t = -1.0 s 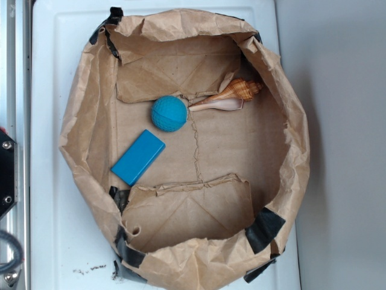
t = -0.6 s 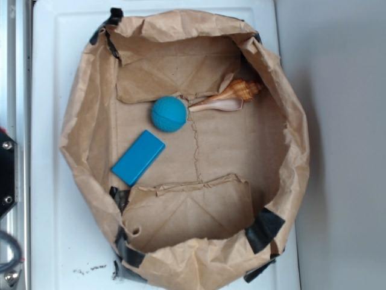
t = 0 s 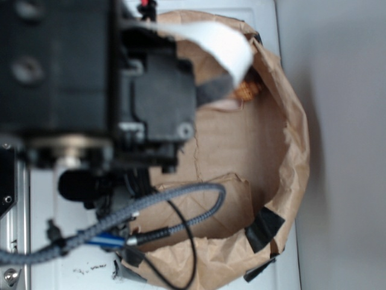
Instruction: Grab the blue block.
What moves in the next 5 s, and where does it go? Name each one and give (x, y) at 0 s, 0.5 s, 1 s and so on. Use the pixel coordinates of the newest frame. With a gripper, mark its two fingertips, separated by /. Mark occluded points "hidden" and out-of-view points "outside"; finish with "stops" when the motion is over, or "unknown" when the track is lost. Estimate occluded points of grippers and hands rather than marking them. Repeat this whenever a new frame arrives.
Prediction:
blue rectangular block: hidden hidden hidden (138, 157) (138, 157) (137, 157) (134, 158) (132, 158) (131, 158) (124, 156) (122, 155)
blue dimpled ball: hidden hidden hidden hidden hidden hidden hidden (180, 126) (177, 117) (172, 114) (169, 114)
black robot gripper: (136, 196)/(119, 116) (145, 196)/(127, 114) (168, 181)/(143, 109) (179, 169)/(152, 106) (177, 171)/(152, 108) (174, 170)/(149, 108) (166, 160)/(137, 105) (163, 156)/(131, 104) (160, 164)/(124, 114) (151, 169)/(116, 125) (148, 167)/(110, 129)

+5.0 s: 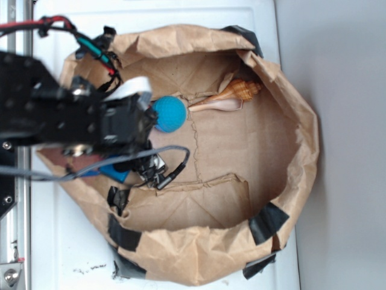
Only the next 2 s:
blue rectangular block: (122, 155) (102, 157) (92, 144) (106, 143) (158, 148)
black robot gripper: (148, 167)/(110, 129) (129, 174)/(95, 137) (113, 163)/(83, 127) (126, 162)/(97, 125) (178, 170)/(152, 129)

